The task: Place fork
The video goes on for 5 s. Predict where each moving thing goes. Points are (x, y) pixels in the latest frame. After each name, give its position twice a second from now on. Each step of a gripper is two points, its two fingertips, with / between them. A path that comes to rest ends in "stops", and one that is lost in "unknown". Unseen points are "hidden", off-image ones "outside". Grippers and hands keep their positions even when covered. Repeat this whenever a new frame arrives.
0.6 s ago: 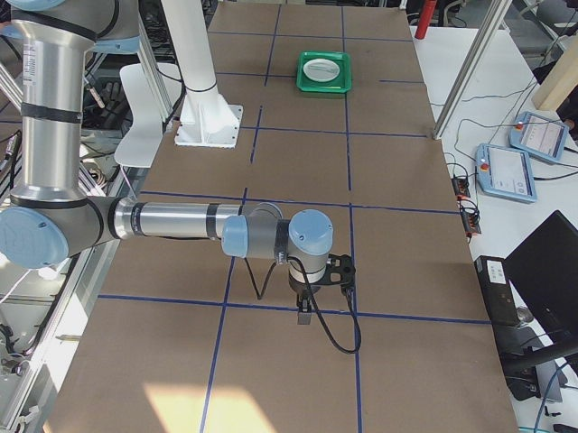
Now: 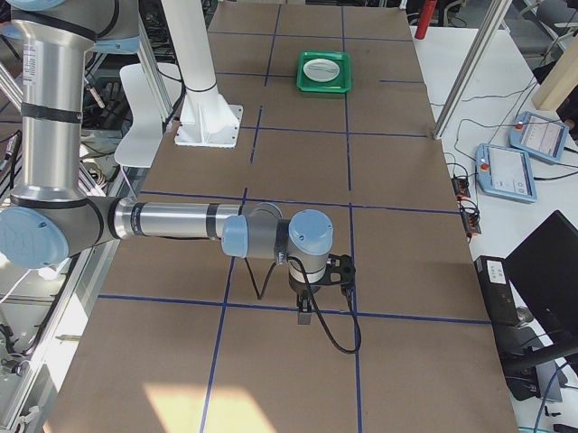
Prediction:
right gripper: outside outside (323, 42)/(323, 40) (323, 48)/(323, 45) (321, 59)/(322, 56) (320, 70)/(321, 67) stops

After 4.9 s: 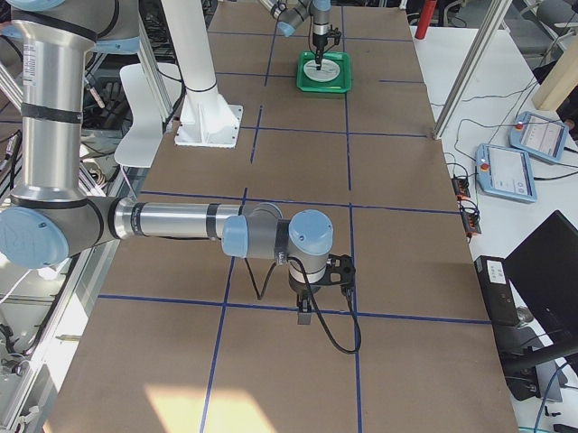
pale plastic fork: (320, 69) (321, 63) (323, 57) (324, 53) (325, 52) hidden hidden hidden hidden hidden hidden
right gripper: (319, 69)/(319, 68) (320, 64)/(320, 62) (322, 58)/(322, 56) (323, 54)/(323, 53) (324, 53)/(324, 51) outside outside outside outside outside outside

